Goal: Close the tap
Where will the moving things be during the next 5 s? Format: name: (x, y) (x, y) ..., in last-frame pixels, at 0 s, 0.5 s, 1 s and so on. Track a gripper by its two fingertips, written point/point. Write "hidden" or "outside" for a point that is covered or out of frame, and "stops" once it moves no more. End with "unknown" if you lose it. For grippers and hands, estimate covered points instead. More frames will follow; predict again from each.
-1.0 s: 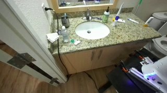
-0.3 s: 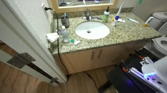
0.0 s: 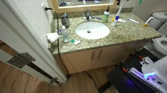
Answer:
gripper: (127, 0)/(119, 4) outside/(118, 4) (116, 6)/(108, 8) (110, 3)/(102, 4) (104, 6)/(97, 6) (99, 7)/(92, 8) (96, 6)/(89, 6) (95, 6)/(88, 6) (95, 9)/(88, 9) (91, 10)/(87, 10) (90, 10)/(87, 10)

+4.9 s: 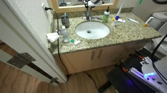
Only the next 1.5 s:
gripper: (91, 10)/(87, 10) (89, 10)/(87, 10) (91, 13)/(89, 13) (91, 15)/(89, 15)

